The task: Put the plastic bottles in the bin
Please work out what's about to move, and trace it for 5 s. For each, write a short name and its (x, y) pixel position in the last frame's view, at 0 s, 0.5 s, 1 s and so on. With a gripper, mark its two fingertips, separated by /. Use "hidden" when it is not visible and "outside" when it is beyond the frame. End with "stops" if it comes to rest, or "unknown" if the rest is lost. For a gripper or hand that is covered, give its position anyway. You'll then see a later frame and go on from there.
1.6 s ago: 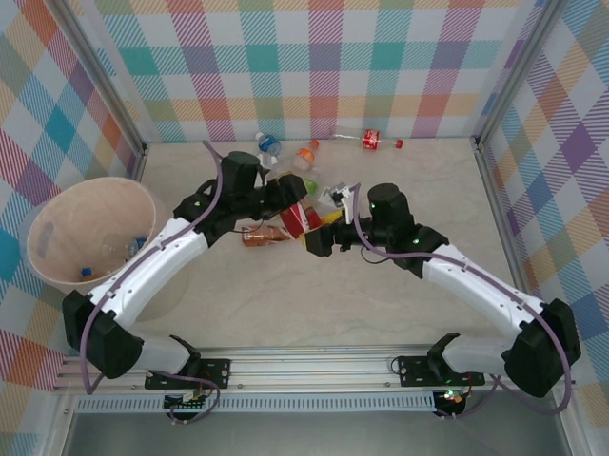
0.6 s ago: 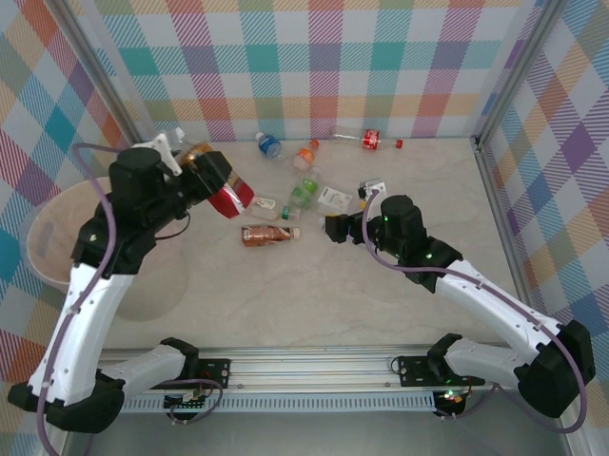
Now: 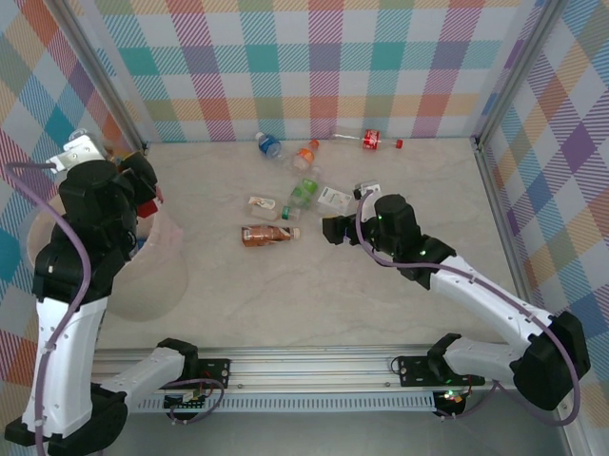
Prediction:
red-label amber tea bottle: (131, 179) (122, 212) (118, 238) (135, 238) (135, 238) (135, 238) hidden hidden hidden hidden (135, 238)
clear water bottle with white cap: (347, 234) (347, 234) (347, 234) (347, 234) (347, 234) (347, 234) (344, 234) (344, 233) (341, 226) (335, 209) (323, 207)
robot's left gripper: (104, 173)/(133, 158) (75, 211)/(98, 192) (85, 239)/(111, 210) (96, 236)/(123, 203) (112, 213)/(141, 182) (170, 196)/(198, 171) (211, 192)/(239, 172) (212, 193)/(241, 173) (216, 195)/(244, 175) (247, 197)/(275, 182) (286, 204)/(313, 193)
robot's right gripper: (326, 219)/(357, 209) (323, 221)/(353, 211) (324, 222)/(354, 213) (330, 213)/(363, 210) (343, 208)/(376, 212) (343, 224)/(374, 227) (348, 246)/(373, 232) (353, 253)/(369, 236) (354, 250)/(364, 239) (338, 232)/(349, 226) (320, 231)/(328, 226)

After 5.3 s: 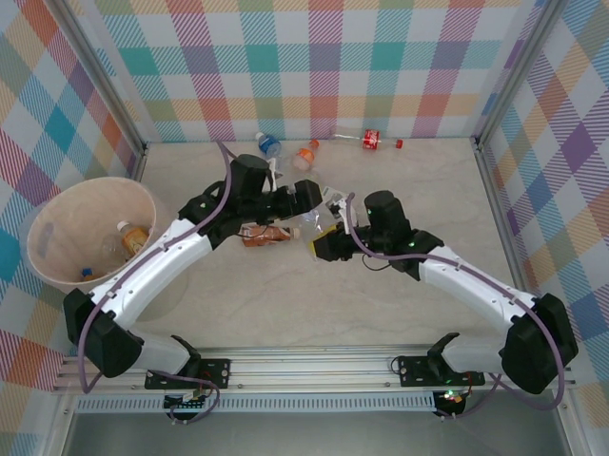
clear water bottle with white cap: (314, 220) (307, 220) (292, 215) (226, 197) (152, 194) (117, 209) (115, 222) (107, 230) (99, 237) hidden hidden
robot's left gripper: (290, 208)/(319, 197) (294, 213)/(316, 204) (289, 208)/(306, 201) (198, 173)/(219, 164) (115, 168)/(141, 157) (71, 200)/(92, 183) (97, 210)/(121, 183) (109, 204)/(132, 173) (127, 197)/(153, 166) (180, 182)/(207, 157) (201, 198)/(230, 177)
robot's right gripper: (310, 245)/(316, 238) (306, 248)/(314, 240) (301, 251)/(318, 233) (314, 217)/(341, 202) (337, 198)/(369, 197) (342, 199)/(374, 200) (342, 201)/(374, 201) (344, 201)/(376, 201) (345, 202)/(377, 203) (344, 215)/(375, 207) (343, 212)/(366, 194)

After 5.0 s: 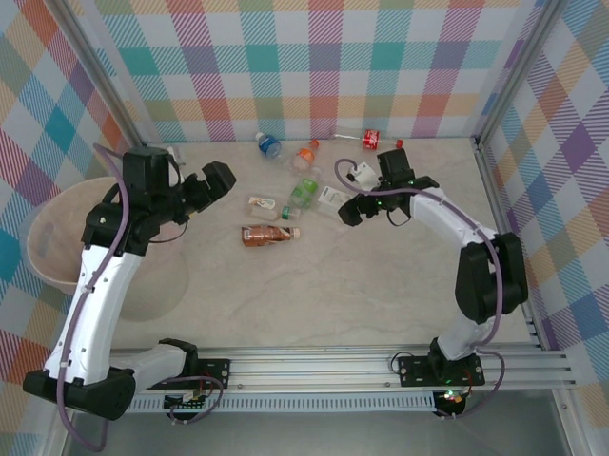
square clear bottle with white label: (337, 202) (336, 201) (337, 200) (343, 199) (348, 198) (338, 208) (316, 224) (314, 224) (309, 222) (288, 216) (240, 198)
robot's left gripper: (201, 199)/(230, 177) (190, 207)/(220, 186) (187, 211)/(218, 189) (198, 212)/(226, 189) (236, 213)/(260, 193) (280, 221)/(308, 206) (299, 217)/(328, 206) (305, 213)/(324, 205) (300, 208)/(318, 201) (275, 198)/(292, 190) (214, 180)/(233, 171)
robot's right gripper: (343, 212)/(366, 194) (342, 216)/(355, 193) (341, 220)/(350, 198) (343, 220)/(353, 206) (344, 217)/(361, 207) (332, 228)/(346, 221) (314, 239)/(326, 229) (312, 239)/(324, 227) (314, 245)/(331, 224) (327, 230)/(352, 209) (339, 219)/(369, 202)

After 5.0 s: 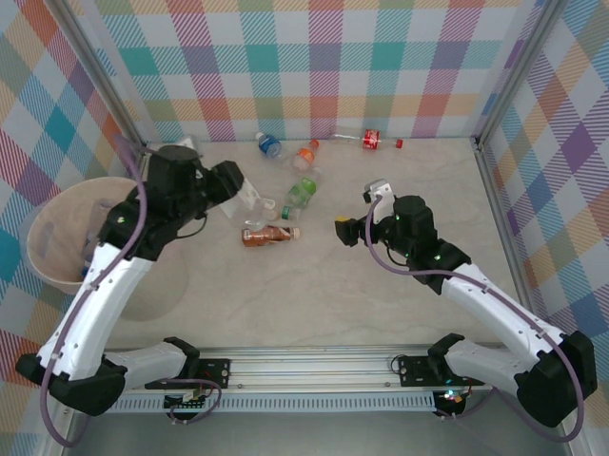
square clear bottle with white label: (240, 198) (153, 181) (97, 204) (94, 234) (105, 250) hidden hidden hidden (108, 258) stops
robot's left gripper: (216, 180)/(234, 171) (118, 161)/(143, 150) (51, 189)/(75, 172) (34, 244)/(56, 228) (38, 226)/(78, 204) (93, 217)/(132, 191) (187, 185)/(229, 171) (247, 205)/(278, 184) (247, 237)/(265, 207) (250, 248)/(262, 218) (256, 246)/(263, 225)
robot's right gripper: (339, 219)/(369, 202) (334, 220)/(364, 205) (331, 218)/(361, 203) (332, 220)/(363, 205) (332, 220)/(362, 206) (333, 217)/(364, 208) (344, 208)/(377, 205) (353, 212)/(386, 209) (357, 216)/(390, 213) (357, 220)/(391, 216) (360, 222)/(395, 218)

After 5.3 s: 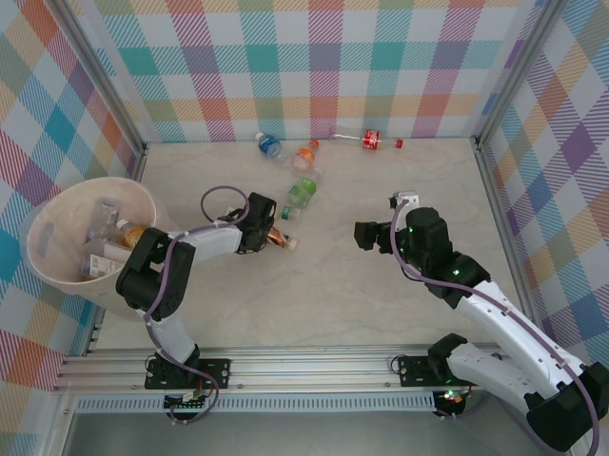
brown coffee bottle: (269, 233) (263, 223) (237, 202) (202, 176) hidden hidden hidden hidden hidden (88, 271) (88, 271)
robot's left gripper: (255, 238)/(263, 222) (245, 219)/(257, 207) (228, 193)/(245, 184) (183, 165)/(205, 158) (107, 163)/(135, 152) (72, 219)/(98, 203) (71, 243)/(113, 213) (121, 228)/(154, 198) (164, 204)/(194, 178) (236, 195)/(270, 176) (256, 210)/(285, 189)
robot's right gripper: (360, 223)/(394, 218) (342, 228)/(370, 214) (336, 231)/(361, 215) (332, 232)/(358, 216) (331, 232)/(357, 216) (331, 232)/(357, 216) (331, 232)/(357, 215) (333, 229)/(359, 214) (339, 220)/(368, 211) (340, 223)/(370, 216) (344, 227)/(373, 217)

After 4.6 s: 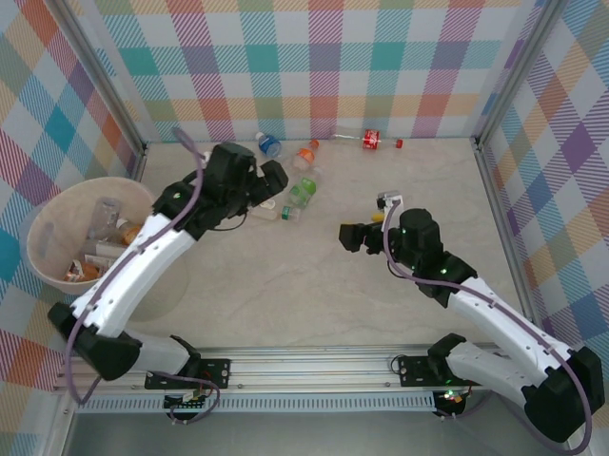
clear bottle with green neck band: (272, 209) (272, 209) (272, 209) (272, 209) (270, 210) (260, 211) (251, 198) (239, 182) (215, 170) (130, 171) (80, 178)
robot's left gripper: (245, 196)/(278, 176) (255, 209)/(282, 187) (249, 222)/(271, 198) (251, 216)/(269, 191) (253, 219)/(268, 203) (247, 215)/(261, 205) (241, 200)/(257, 189) (229, 181)/(247, 171) (201, 165)/(222, 155) (92, 181)/(118, 166) (32, 212)/(55, 195)
robot's right gripper: (342, 225)/(371, 218) (344, 228)/(373, 218) (345, 233)/(374, 222) (353, 236)/(383, 225) (355, 238)/(385, 228) (353, 238)/(383, 228) (348, 236)/(378, 225) (346, 234)/(376, 224) (344, 233)/(374, 223) (340, 231)/(370, 222) (333, 225)/(361, 215)

